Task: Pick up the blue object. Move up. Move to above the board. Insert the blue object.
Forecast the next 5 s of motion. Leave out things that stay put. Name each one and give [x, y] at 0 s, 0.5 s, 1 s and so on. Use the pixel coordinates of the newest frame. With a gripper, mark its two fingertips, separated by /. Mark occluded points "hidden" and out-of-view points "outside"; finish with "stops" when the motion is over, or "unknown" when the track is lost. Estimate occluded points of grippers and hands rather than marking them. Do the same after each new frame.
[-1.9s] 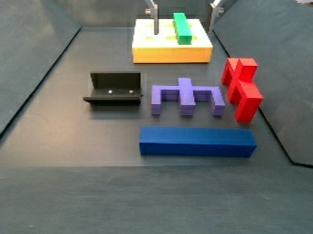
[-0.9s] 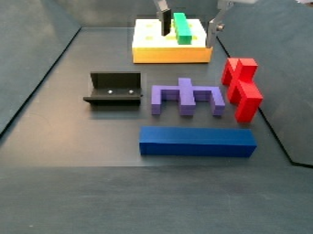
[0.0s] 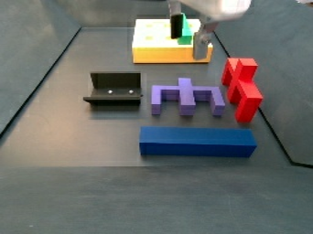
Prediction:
long blue bar: [197, 142] [197, 142] [197, 142] [197, 142] [197, 142] [198, 141] [199, 139] [200, 140] [201, 140] [207, 122] [217, 78]
gripper: [176, 37]/[197, 56] [184, 66]/[200, 93] [189, 95]/[198, 127] [191, 110]/[195, 144] [191, 121]/[195, 155] [190, 122]/[194, 154] [193, 131]/[195, 146] [194, 132]/[197, 146] [195, 131]/[197, 146] [196, 124]/[200, 139] [210, 76]/[216, 91]

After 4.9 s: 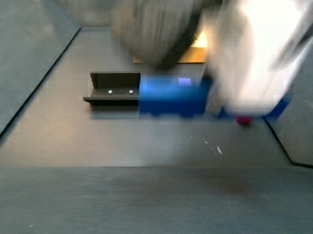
long blue bar: [213, 97] [230, 1] hidden hidden hidden hidden hidden hidden [159, 0] [156, 8] [158, 21]
gripper: [205, 92]/[209, 107] outside outside outside outside outside outside outside outside [147, 5]/[159, 6] [150, 20]/[162, 20]

